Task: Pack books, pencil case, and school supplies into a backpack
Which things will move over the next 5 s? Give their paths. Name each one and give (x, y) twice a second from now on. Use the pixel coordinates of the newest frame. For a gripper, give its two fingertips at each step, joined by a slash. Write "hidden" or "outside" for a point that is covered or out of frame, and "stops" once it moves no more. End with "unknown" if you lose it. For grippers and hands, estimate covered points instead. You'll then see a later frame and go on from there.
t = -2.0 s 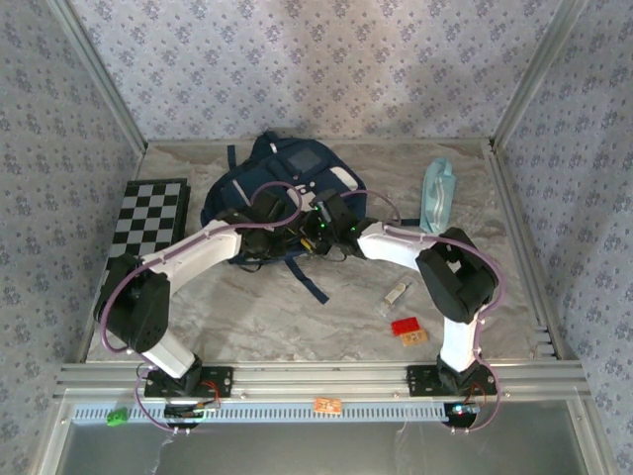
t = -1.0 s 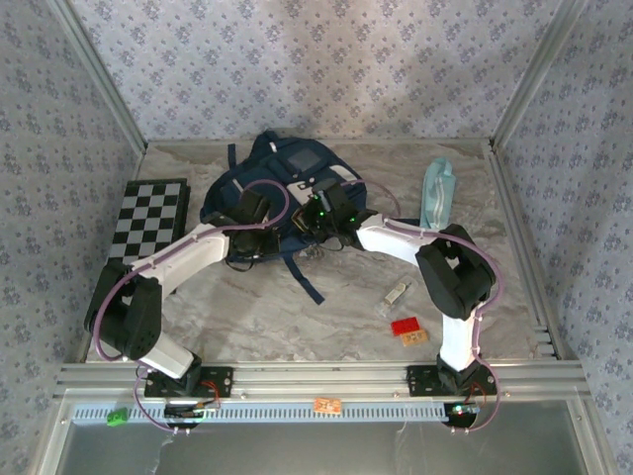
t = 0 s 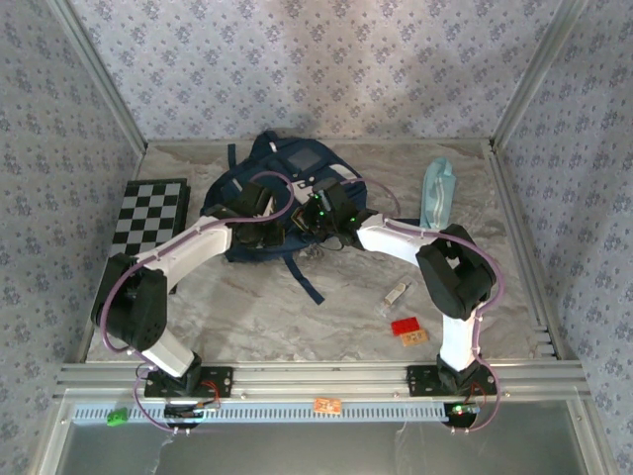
navy blue backpack: (284, 200) (284, 200) (279, 201) (271, 203) (281, 204) (287, 205) (293, 206) (299, 207) stops
left gripper: (285, 228)/(285, 239) (282, 229)/(281, 239) (271, 233)/(270, 242) (257, 240)/(256, 246) (276, 241)/(275, 247) (281, 241)/(280, 247) (287, 240)/(286, 246) (292, 239)/(291, 246) (296, 239)/(294, 246) (299, 238)/(297, 247) (303, 238)/(300, 247)
right gripper: (293, 217)/(296, 223) (293, 216)/(296, 222) (301, 210)/(302, 216) (309, 205)/(310, 212) (290, 230)/(303, 245) (299, 227)/(307, 239) (308, 224)/(311, 233) (317, 221)/(315, 228) (320, 216)/(318, 224) stops

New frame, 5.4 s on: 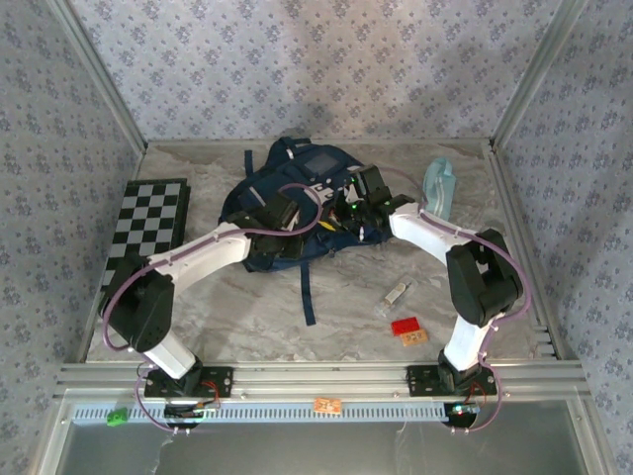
navy blue backpack: (303, 207) (302, 207) (301, 207) (297, 209) (285, 218) (297, 215) (297, 213) (297, 212) (301, 210) (315, 205) (315, 205)
left gripper: (306, 237)/(303, 247) (304, 239)/(301, 248) (294, 239)/(292, 246) (284, 237)/(282, 242) (268, 253)/(267, 258) (293, 244)/(293, 251) (295, 244)/(294, 250) (296, 243)/(295, 249) (289, 243)/(288, 250) (268, 249)/(266, 257) (277, 238)/(272, 249)
right gripper: (322, 214)/(319, 222) (322, 214)/(320, 222) (318, 212)/(315, 221) (318, 211)/(315, 220) (321, 206)/(321, 213) (304, 239)/(316, 250) (309, 234)/(314, 242) (313, 229)/(312, 236) (320, 225)/(318, 232) (340, 215)/(337, 222) (338, 221)/(336, 230)

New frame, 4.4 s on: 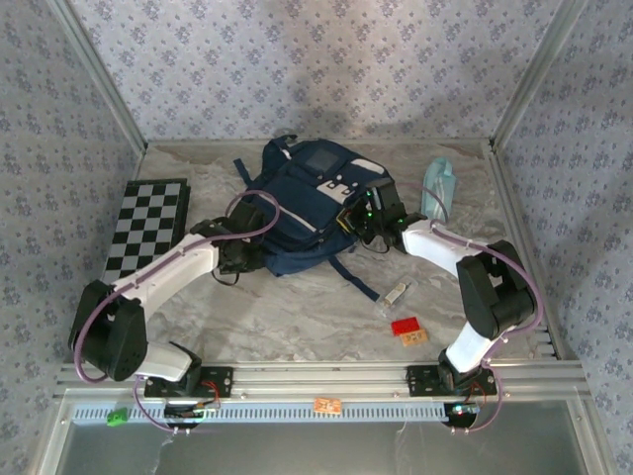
left gripper: (266, 251)/(265, 258) (275, 240)/(271, 250) (284, 229)/(276, 242) (290, 218)/(279, 234) (288, 209)/(273, 230) (290, 207)/(274, 230) (292, 206)/(275, 229) stops
right gripper: (340, 214)/(337, 221) (338, 220)/(336, 228) (337, 226)/(335, 236) (332, 231)/(331, 242) (317, 233)/(317, 246) (307, 235)/(311, 248) (316, 236)/(320, 248) (330, 235)/(332, 247) stops

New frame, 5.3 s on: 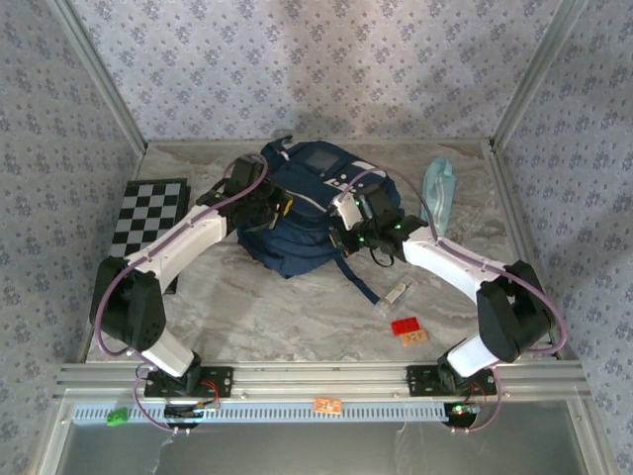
navy blue backpack: (315, 208) (314, 207) (314, 207) (314, 208) (315, 208) (315, 202) (314, 197) (314, 196) (313, 193) stops
left gripper: (291, 202)/(274, 227) (286, 199)/(271, 225) (284, 200)/(270, 221) (288, 212)/(279, 229) (305, 239)/(304, 252) (309, 236)/(306, 245) (285, 232)/(282, 241) (281, 237)/(278, 246) (277, 239)/(275, 249) (278, 239)/(276, 250) (287, 236)/(283, 250)
right gripper: (329, 236)/(338, 251) (308, 244)/(315, 256) (318, 236)/(323, 250) (325, 232)/(328, 247) (325, 234)/(328, 248) (322, 232)/(327, 245) (320, 235)/(326, 246) (310, 234)/(314, 242) (304, 223)/(306, 234) (307, 205)/(308, 220) (316, 204)/(317, 219)

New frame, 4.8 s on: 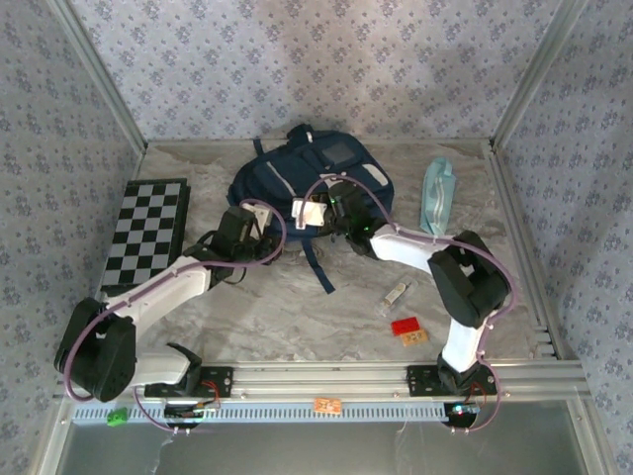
navy blue backpack: (312, 186) (314, 191) (314, 193) (315, 194) (315, 194) (314, 195) (314, 196) (314, 197) (314, 197) (314, 199) (307, 200)
left gripper: (282, 239)/(278, 253) (294, 230)/(290, 244) (296, 221)/(292, 239) (300, 220)/(296, 239) (298, 220)/(295, 238) (295, 220)/(292, 237) (296, 224)/(292, 240) (298, 227)/(295, 244) (302, 222)/(298, 240) (298, 220)/(294, 237) (279, 221)/(276, 236)
right gripper: (313, 200)/(314, 215) (321, 211)/(321, 225) (322, 213)/(321, 226) stops

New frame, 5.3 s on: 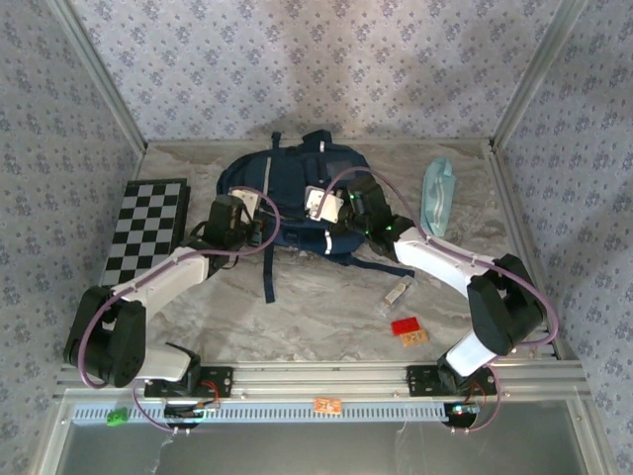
navy blue backpack: (298, 199) (298, 199) (299, 200) (308, 204) (321, 214) (324, 218) stops
left gripper: (265, 223)/(263, 236) (266, 224)/(264, 237) (266, 224)/(264, 237) (272, 223)/(268, 237) (264, 225)/(262, 239) (289, 238)/(284, 253) (296, 240)/(290, 255) (291, 230)/(288, 247) (278, 233)/(275, 245) (275, 234)/(271, 246) (269, 233)/(265, 246)
right gripper: (323, 212)/(322, 226) (301, 217)/(299, 228) (286, 217)/(284, 228) (296, 217)/(294, 230) (310, 225)/(309, 237) (316, 227)/(315, 239) stops

